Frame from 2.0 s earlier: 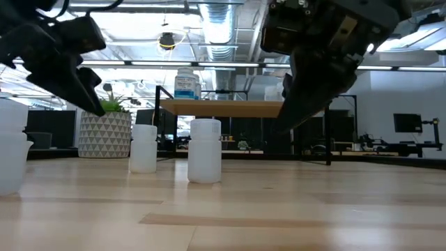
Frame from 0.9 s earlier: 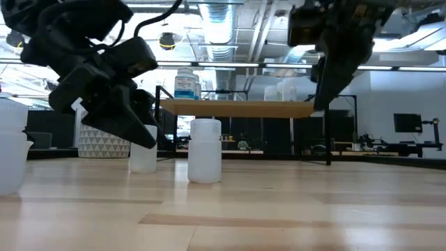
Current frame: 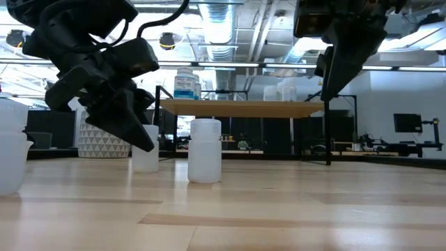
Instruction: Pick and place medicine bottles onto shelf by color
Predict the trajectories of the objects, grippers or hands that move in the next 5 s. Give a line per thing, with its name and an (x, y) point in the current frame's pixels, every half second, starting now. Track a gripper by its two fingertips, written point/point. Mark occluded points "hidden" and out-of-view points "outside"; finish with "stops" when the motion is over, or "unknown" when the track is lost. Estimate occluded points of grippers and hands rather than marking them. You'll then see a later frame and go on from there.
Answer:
small white plastic bottle: (146, 149) (222, 66) (234, 68) (237, 92) (233, 94) stops
robot's left gripper: (157, 146)/(151, 147) (228, 62)/(227, 60) (239, 69)/(242, 68) (236, 88)/(238, 87) (236, 89)/(238, 88) (239, 83)/(241, 81) (212, 56)/(209, 46) (141, 42)/(129, 23) (60, 63)/(26, 41) (3, 140)/outside (10, 145)/outside
robot's right gripper: (330, 89)/(324, 101) (343, 94)/(336, 104) (361, 90)/(351, 101) (383, 87)/(368, 98) (382, 88)/(368, 99) (383, 88)/(368, 99) (383, 88)/(368, 99) (383, 89)/(372, 101) (379, 88)/(371, 100) (374, 85)/(366, 98) (374, 85)/(366, 98)

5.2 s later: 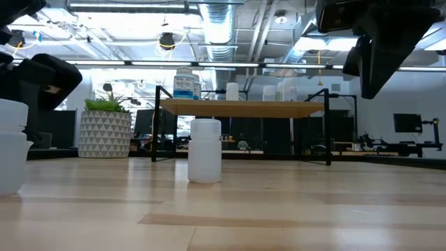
small white plastic bottle: (6, 146) (6, 146) (103, 115) (201, 84) (236, 76) (231, 85) (231, 91) stops
robot's left gripper: (19, 138)/outside (32, 146)/outside (179, 69)/(175, 65) (237, 62)/(239, 60) (239, 76)/(241, 75) (235, 82)/(237, 81) (237, 85)/(239, 83) (237, 82)/(241, 80) (230, 40)/(230, 32) (155, 59)/(143, 44) (167, 113)/(151, 105)
robot's right gripper: (375, 85)/(367, 98) (383, 90)/(374, 102) (385, 91)/(376, 103) (387, 93)/(377, 104) (391, 96)/(381, 106) (392, 96)/(382, 106) (392, 97)/(382, 107) (392, 97)/(382, 107) (395, 97)/(386, 107) (442, 97)/(423, 106) (437, 94)/(420, 103)

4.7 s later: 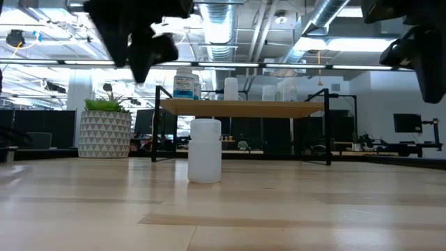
small white plastic bottle: (205, 151) (205, 151) (205, 151) (205, 151) (205, 151) (209, 147) (226, 117) (254, 56) (239, 68) (234, 79) (232, 86)
robot's left gripper: (138, 80)/(120, 65) (164, 125)/(148, 118) (189, 141)/(169, 138) (216, 135)/(201, 132) (217, 132)/(206, 129) (219, 129)/(211, 127) (232, 108)/(228, 104) (259, 45)/(259, 41) (238, 65)/(239, 61) (238, 77)/(238, 74) (234, 79)/(235, 77)
robot's right gripper: outside/(431, 104) (434, 94)/(417, 103) (432, 93)/(415, 102) (432, 93)/(416, 103) (434, 95)/(417, 104) (434, 95)/(417, 104) (434, 95)/(417, 104) (434, 95)/(417, 104) (437, 98)/(420, 106) stops

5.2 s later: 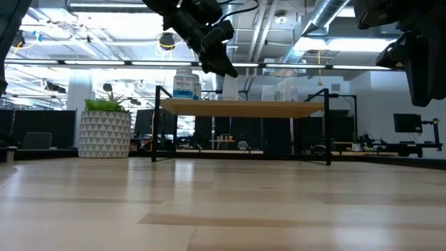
robot's left gripper: (234, 79)/(235, 77) (235, 78)/(236, 76) (236, 77)/(237, 74) (232, 38)/(232, 32) (177, 8)/(173, 2) (139, 8)/(136, 3) (139, 36)/(137, 32) (116, 41)/(113, 36) (119, 59)/(117, 55) (120, 65)/(118, 60) (120, 65)/(118, 61)
robot's right gripper: (438, 99)/(421, 107) (438, 99)/(421, 107) (438, 99)/(421, 107) (413, 78)/(398, 89) (354, 8)/(342, 21) outside outside outside outside/(395, 10) (410, 17)/(388, 28) (388, 44)/(371, 53)

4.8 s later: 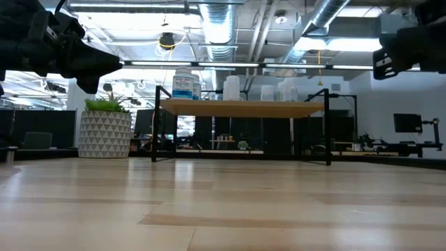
robot's right gripper: (403, 31)/(383, 41) (386, 43)/(370, 54) stops

